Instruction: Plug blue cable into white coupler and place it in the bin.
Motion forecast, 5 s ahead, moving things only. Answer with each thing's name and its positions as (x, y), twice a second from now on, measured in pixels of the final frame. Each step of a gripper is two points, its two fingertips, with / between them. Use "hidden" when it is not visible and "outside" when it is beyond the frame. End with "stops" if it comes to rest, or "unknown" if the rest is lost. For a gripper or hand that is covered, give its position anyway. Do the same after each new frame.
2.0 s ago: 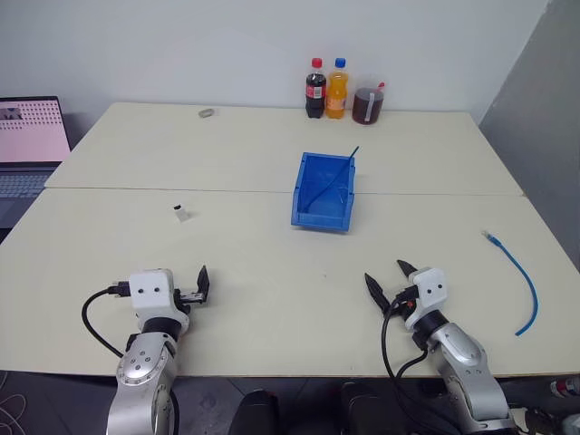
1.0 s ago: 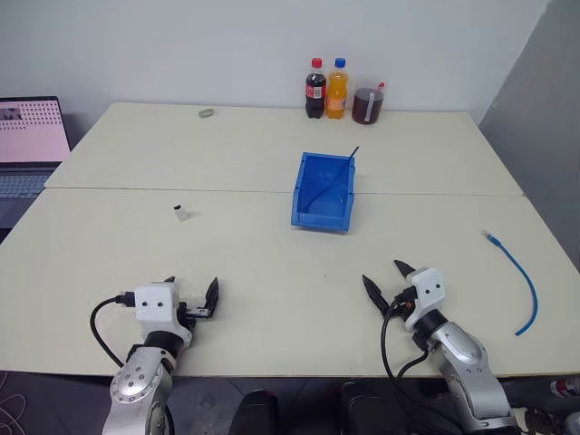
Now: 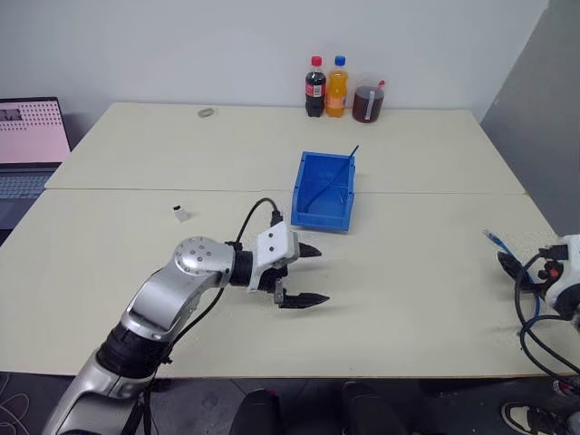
blue network cable: (526, 277) (526, 277) (527, 279) (512, 281) (431, 279) (350, 277) (333, 276) (333, 276) (334, 277) (337, 277) (387, 223)
left gripper: (322, 254)/(330, 298) (334, 253)/(337, 298) (329, 256)/(331, 301) (312, 261)/(314, 304) (268, 273)/(276, 314) (224, 286)/(237, 323) (233, 274)/(246, 310) (260, 264)/(271, 295) (272, 270)/(279, 291) (275, 282)/(278, 290) (307, 241)/(310, 247)
right gripper: (498, 252)/(540, 248) (513, 276)/(550, 277) (519, 278)/(536, 276) (506, 278)/(510, 274) (421, 281)/(425, 272) (337, 284)/(339, 270) (334, 304)/(336, 269) (330, 299)/(335, 264) (334, 292)/(341, 258) (340, 287)/(351, 256) (328, 294)/(341, 266)

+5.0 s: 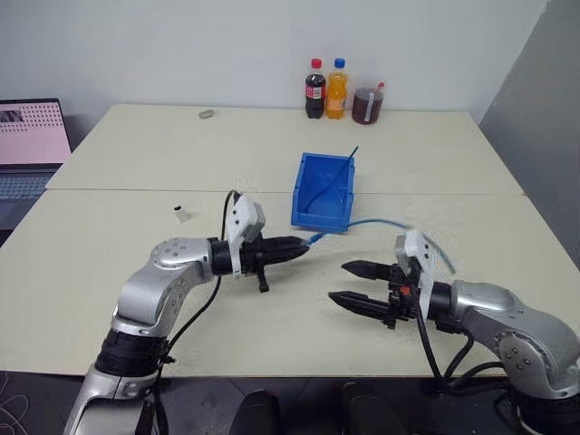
blue network cable: (387, 223) (408, 202) (409, 196) (409, 196) (409, 196) (410, 197) (407, 198) (407, 197) (407, 197) (407, 197) (412, 201)
left gripper: (307, 241)/(310, 247) (315, 233)/(318, 239) (316, 232)/(319, 238) (307, 233)/(314, 243) (286, 232)/(302, 251) (265, 232)/(289, 258) (169, 218)/(219, 217) (152, 223)/(201, 215) (154, 215)/(201, 206) (172, 216)/(189, 209) (183, 212)/(195, 210)
right gripper: (328, 294)/(341, 266) (320, 240)/(334, 226) (314, 229)/(318, 225) (318, 227)/(321, 223) (319, 229)/(323, 224) (321, 231)/(324, 226) (322, 233)/(325, 227) (323, 231)/(326, 226) (323, 231)/(326, 226) (323, 231)/(326, 226) (327, 235)/(331, 230)

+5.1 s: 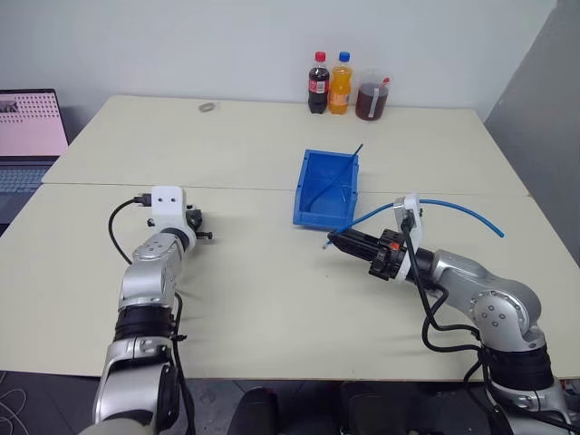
blue network cable: (413, 202) (429, 227) (390, 233) (361, 237) (355, 239) (350, 238) (343, 237) (332, 237) (321, 238) (320, 242) (325, 245)
white coupler: (191, 209) (273, 269) (287, 286) (289, 286) (289, 287) (288, 287) (287, 287) (284, 291) (280, 295) (280, 297) (282, 300)
left gripper: (185, 211)/(197, 210) (276, 265)/(279, 277) (290, 280)/(293, 296) (291, 280)/(296, 297) (291, 280)/(296, 298) (291, 280)/(296, 298) (291, 281)/(296, 299) (288, 285)/(293, 302) (284, 288)/(290, 305) (285, 291)/(290, 308) (285, 289)/(289, 311)
right gripper: (328, 237)/(332, 231) (338, 267)/(343, 260) (310, 274)/(314, 265) (290, 278)/(294, 268) (289, 281)/(293, 272) (288, 284)/(291, 274) (286, 286)/(289, 276) (282, 290)/(285, 280) (278, 293)/(281, 283) (278, 296)/(281, 287) (280, 298)/(283, 289)

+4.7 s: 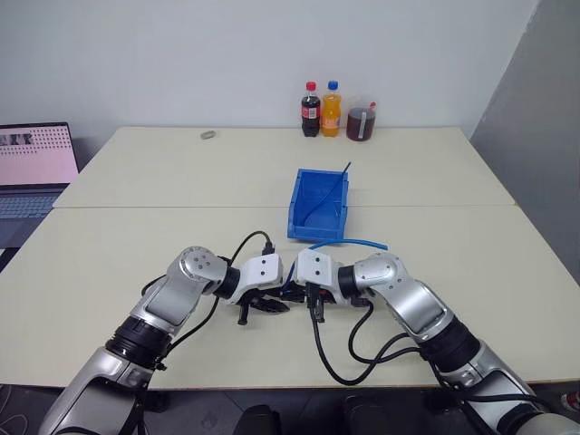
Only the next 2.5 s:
blue network cable: (321, 244) (328, 246) (343, 228) (367, 163) (341, 148) (314, 158)
white coupler: (281, 298) (283, 301) (286, 285) (297, 219) (308, 200) (319, 208)
left gripper: (285, 292)/(290, 309) (285, 288)/(288, 313) (276, 270)/(283, 304) (256, 240)/(269, 277) (250, 233)/(262, 269) (241, 219)/(258, 253)
right gripper: (279, 297)/(282, 288) (281, 299)/(284, 289) (284, 279)/(287, 270) (298, 208)/(301, 201) (304, 182)/(315, 170) (326, 194)/(344, 169)

